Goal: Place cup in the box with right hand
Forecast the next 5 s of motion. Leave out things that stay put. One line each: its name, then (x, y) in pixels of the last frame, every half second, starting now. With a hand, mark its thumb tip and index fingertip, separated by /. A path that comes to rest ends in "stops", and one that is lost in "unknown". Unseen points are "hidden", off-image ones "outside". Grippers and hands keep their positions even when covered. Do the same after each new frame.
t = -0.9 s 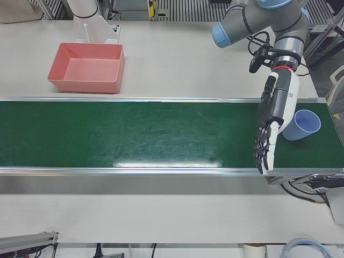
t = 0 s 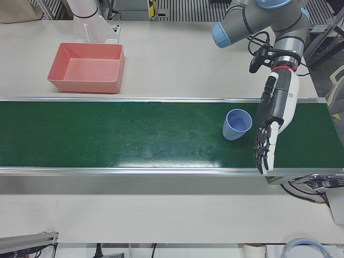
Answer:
blue plastic cup: (237, 125) (202, 124) (166, 124) (131, 123) (95, 123) (60, 123) (27, 123) (10, 123) hidden hidden hidden

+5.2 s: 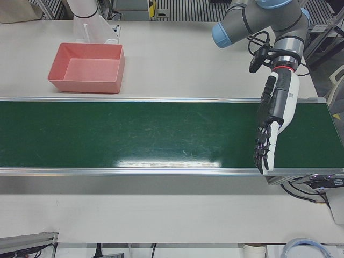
blue plastic cup: hidden hidden hidden hidden hidden (20, 32) (31, 33) (48, 34) (59, 54) (68, 72) (69, 74)
left robot hand: outside outside outside outside outside (35, 30)/(37, 38) (45, 29)/(49, 40) (60, 28)/(66, 44) (58, 22)/(65, 43) (56, 17)/(64, 41) outside

